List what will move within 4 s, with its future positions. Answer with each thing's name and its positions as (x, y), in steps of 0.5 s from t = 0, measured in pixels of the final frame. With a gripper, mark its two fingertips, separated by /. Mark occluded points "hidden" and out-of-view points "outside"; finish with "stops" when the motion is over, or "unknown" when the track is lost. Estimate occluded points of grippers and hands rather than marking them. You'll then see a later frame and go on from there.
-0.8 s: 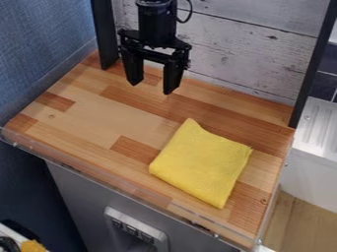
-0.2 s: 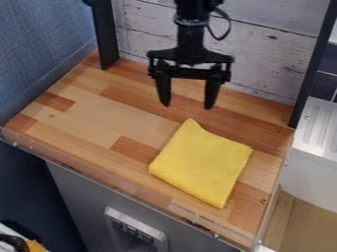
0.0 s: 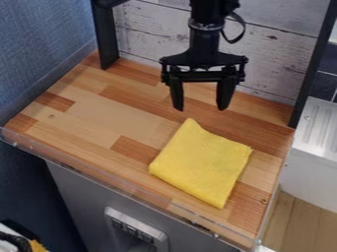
black robot gripper: (180, 110)/(221, 110) (194, 120)/(231, 114) (205, 129)/(236, 120) (212, 137)/(232, 131) (220, 145)/(229, 142) (219, 157)/(224, 155) (212, 172)/(218, 170) (212, 172)/(218, 170) (214, 165)/(221, 165)

